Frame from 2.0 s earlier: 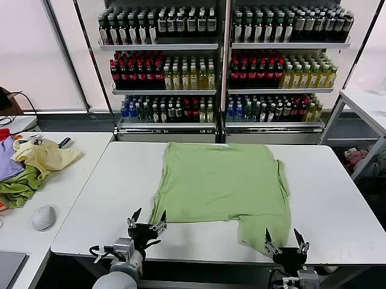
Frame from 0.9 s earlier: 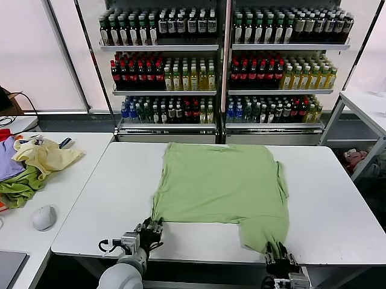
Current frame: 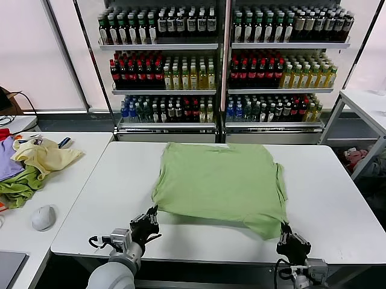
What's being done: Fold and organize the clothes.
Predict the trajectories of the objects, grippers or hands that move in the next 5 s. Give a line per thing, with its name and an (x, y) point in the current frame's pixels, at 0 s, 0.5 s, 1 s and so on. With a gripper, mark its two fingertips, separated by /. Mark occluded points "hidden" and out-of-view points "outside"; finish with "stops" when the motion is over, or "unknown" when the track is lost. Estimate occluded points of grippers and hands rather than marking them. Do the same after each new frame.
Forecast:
light green shirt: (221, 185) (221, 179) (220, 172) (219, 171) (220, 172) (220, 172) (220, 172) (220, 181) (219, 194) (217, 205) (217, 205)
robot's left gripper: (155, 206)/(157, 206) (159, 191)/(160, 191) (162, 178)/(163, 178) (159, 174)/(164, 176) (150, 181)/(167, 184) (155, 186)/(169, 188) (162, 189)/(164, 189) (159, 193)/(161, 193) (151, 218)/(153, 218) (132, 222)/(143, 223) (126, 202)/(150, 203)
robot's right gripper: (283, 212)/(281, 212) (282, 183)/(280, 183) (274, 168)/(272, 169) (271, 168)/(263, 169) (286, 178)/(266, 180) (287, 193)/(268, 193) (279, 198)/(274, 197) (283, 203)/(280, 203) (286, 218)/(283, 219) (294, 207)/(277, 209) (279, 178)/(256, 179)

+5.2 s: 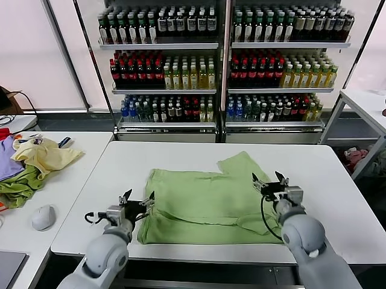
light green shirt: (217, 205) (216, 205) (215, 206) (214, 206) (215, 205) (215, 205) (216, 210) (216, 216) (216, 217) (216, 217) (191, 214)
robot's left gripper: (131, 190)/(153, 192) (138, 172)/(158, 172) (145, 171)/(164, 171) (152, 175)/(162, 175) (156, 176)/(157, 176) (152, 169)/(153, 169) (153, 185)/(155, 185) (153, 198)/(154, 198) (145, 198)/(155, 198) (139, 211)/(159, 210) (142, 215)/(149, 215)
robot's right gripper: (271, 168)/(249, 170) (259, 155)/(239, 157) (254, 159)/(236, 160) (247, 165)/(239, 165) (244, 162)/(242, 162) (251, 156)/(249, 156) (264, 172)/(262, 172) (268, 191)/(267, 191) (275, 194)/(263, 194) (283, 197)/(260, 196) (283, 195)/(259, 195)

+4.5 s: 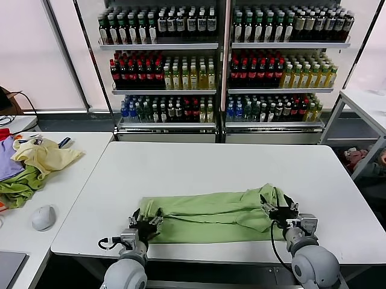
light green shirt: (216, 217) (191, 214) (166, 212) (162, 207) (181, 206) (185, 209) (186, 210) (186, 210) (184, 210) (168, 206) (109, 190)
robot's left gripper: (139, 211)/(159, 210) (142, 215)/(149, 215) (105, 197)/(107, 197) (113, 173)/(115, 173) (169, 176)/(170, 176) (197, 182)/(207, 181) (175, 185)/(196, 183) (143, 198)/(165, 197) (150, 208)/(160, 207) (141, 199)/(143, 199) (86, 171)/(87, 170)
robot's right gripper: (283, 197)/(260, 196) (283, 195)/(259, 195) (282, 192)/(259, 192) (284, 191)/(260, 192) (286, 190)/(262, 190) (285, 189)/(262, 189) (286, 188)/(262, 188) (284, 189)/(260, 189) (284, 187)/(260, 188) (282, 186)/(259, 187) (278, 185)/(254, 186)

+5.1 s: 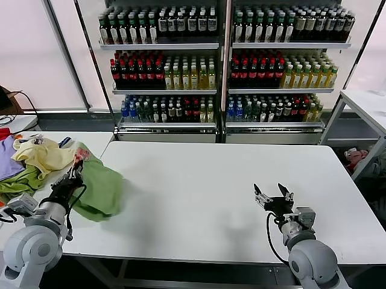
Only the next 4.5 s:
light green shirt: (95, 186) (131, 190) (165, 194) (179, 196) (179, 196) (179, 196) (198, 188) (216, 183) (220, 183) (220, 183)
robot's left gripper: (81, 164)/(83, 163) (140, 173)/(142, 173) (195, 180)/(200, 181) (194, 174)/(212, 177) (127, 177)/(151, 174) (99, 189)/(125, 185) (96, 193)/(123, 188) (104, 195)/(131, 191) (114, 196)/(141, 194) (122, 196)/(149, 195)
robot's right gripper: (278, 185)/(254, 186) (283, 186)/(259, 186) (287, 183)/(262, 183) (275, 182)/(251, 183) (231, 185)/(209, 188) (215, 190)/(198, 193) (220, 183)/(216, 184) (252, 168)/(243, 170) (275, 171)/(252, 174) (289, 185)/(263, 188)

